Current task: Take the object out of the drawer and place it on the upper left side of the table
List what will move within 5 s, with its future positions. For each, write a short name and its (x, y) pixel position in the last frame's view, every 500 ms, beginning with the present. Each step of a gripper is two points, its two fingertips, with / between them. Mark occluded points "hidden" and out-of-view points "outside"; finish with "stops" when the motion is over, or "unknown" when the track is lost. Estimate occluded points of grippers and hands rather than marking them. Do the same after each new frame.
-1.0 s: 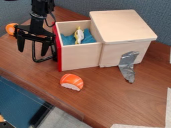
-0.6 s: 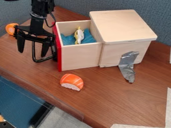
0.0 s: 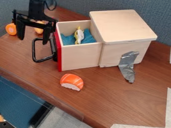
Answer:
yellow and white toy: (79, 36) (79, 36) (79, 36) (78, 36) (75, 37) (69, 34) (59, 21) (45, 7) (44, 8) (51, 16) (51, 19)
wooden drawer with red front: (74, 46) (74, 46) (74, 46) (74, 46) (74, 46) (71, 44) stops
black robot gripper: (21, 40)/(44, 44) (41, 29)/(64, 36) (61, 31)/(82, 37) (64, 35)/(84, 39) (67, 38)/(81, 41) (63, 37)/(75, 38) (53, 24)/(66, 25) (40, 11)/(52, 11) (39, 12)/(50, 12) (46, 21)/(56, 21) (43, 22)/(56, 23)

